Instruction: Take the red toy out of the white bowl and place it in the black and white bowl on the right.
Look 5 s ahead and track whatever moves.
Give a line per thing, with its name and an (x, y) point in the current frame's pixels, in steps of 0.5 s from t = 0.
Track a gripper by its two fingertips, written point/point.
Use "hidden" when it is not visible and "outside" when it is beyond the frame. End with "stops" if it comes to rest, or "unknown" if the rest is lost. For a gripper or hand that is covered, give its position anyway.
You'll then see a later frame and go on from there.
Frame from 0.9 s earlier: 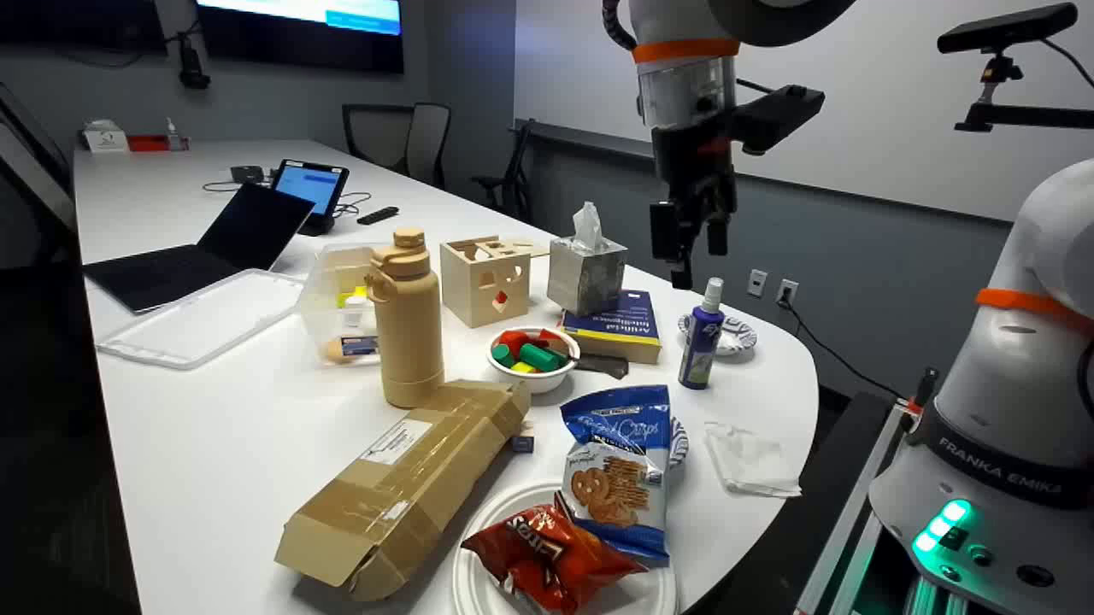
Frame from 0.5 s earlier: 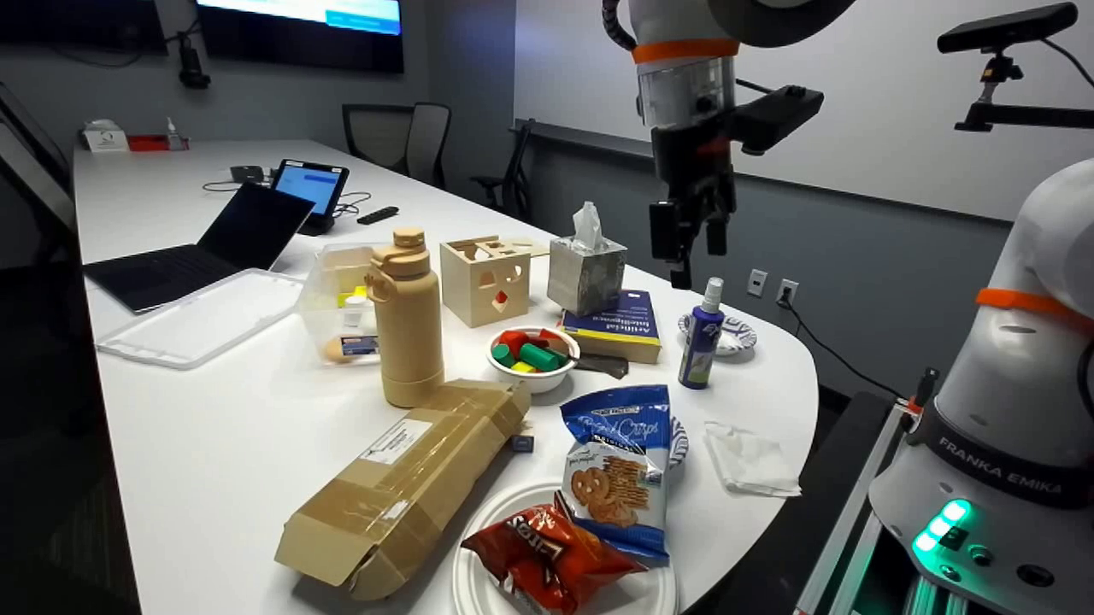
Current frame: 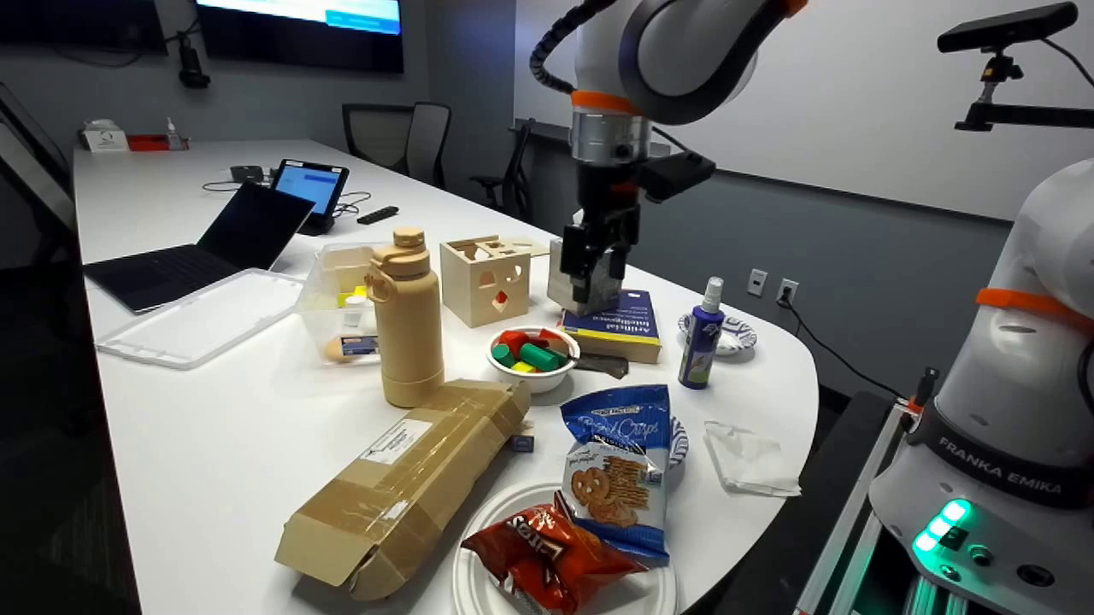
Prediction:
red toy block: (515, 342) (515, 342) (515, 342) (515, 342) (515, 342) (515, 342) (515, 343) (515, 343) (522, 310) (556, 255) (632, 250)
gripper: (615, 279)/(584, 302) (560, 295)/(528, 315) (542, 302)/(510, 321) (539, 313)/(507, 332) (536, 319)/(504, 337) (529, 327)/(503, 341) (516, 334)/(509, 338) (516, 336)/(511, 338) (517, 301)/(513, 303) (556, 234)/(551, 236) (642, 208)/(636, 210)

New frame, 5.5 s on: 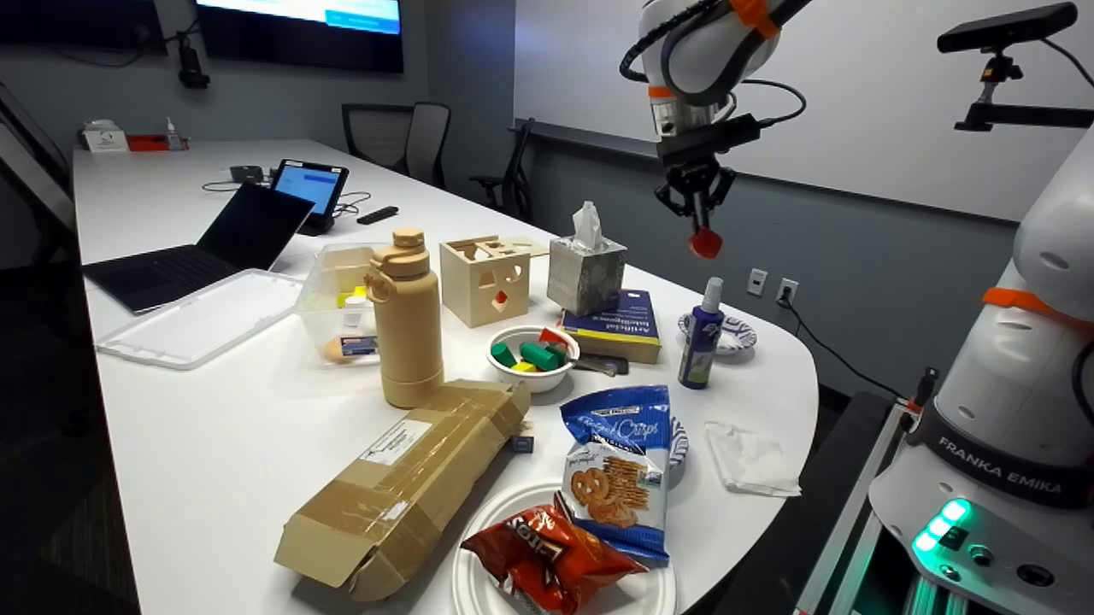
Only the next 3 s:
red toy block: (704, 244) (721, 267) (726, 288) (728, 297) (730, 309) (732, 322) (733, 333)
gripper: (705, 229)/(699, 231) (724, 257)/(718, 258) (727, 273)/(721, 274) (728, 284)/(722, 285) (740, 283)/(716, 288) (736, 256)/(690, 266) (687, 222)/(640, 225)

